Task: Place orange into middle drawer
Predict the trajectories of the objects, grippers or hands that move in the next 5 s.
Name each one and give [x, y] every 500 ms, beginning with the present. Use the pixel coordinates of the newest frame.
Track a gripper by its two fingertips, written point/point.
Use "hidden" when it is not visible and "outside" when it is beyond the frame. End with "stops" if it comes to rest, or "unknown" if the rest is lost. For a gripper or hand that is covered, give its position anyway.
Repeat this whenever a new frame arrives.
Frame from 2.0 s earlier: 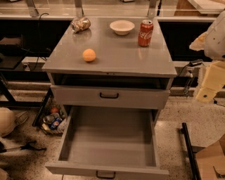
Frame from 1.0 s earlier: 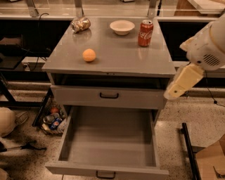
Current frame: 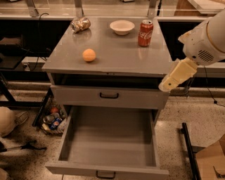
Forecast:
orange: [89, 55] [89, 55] [89, 55] [89, 55] [89, 55] [89, 55] [89, 55] [89, 55] [89, 55] [92, 49] [97, 44]
robot gripper with yellow fingers: [162, 89]/[179, 39] [138, 71]/[157, 31] [119, 63]/[138, 29] [102, 58]/[120, 32] [89, 56]/[108, 34] [82, 57]/[102, 35] [78, 59]/[97, 38] [78, 60]/[93, 43] [82, 58]/[86, 52] [85, 52]/[89, 46] [90, 48]/[95, 40]

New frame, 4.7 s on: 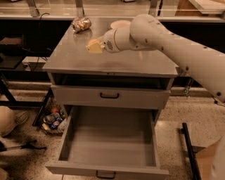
orange: [94, 45] [99, 44] [103, 61] [107, 86] [110, 111] [111, 114] [107, 130] [102, 140] [97, 135] [95, 134] [95, 135]
robot gripper with yellow fingers: [87, 48]/[91, 42] [91, 48]/[97, 39] [95, 65]/[102, 55] [99, 90]/[106, 80] [103, 116]/[109, 106] [103, 118]/[110, 109] [100, 133]/[106, 124] [95, 143]/[101, 135] [91, 138]/[96, 131] [89, 137]/[94, 131] [87, 137]/[96, 130]

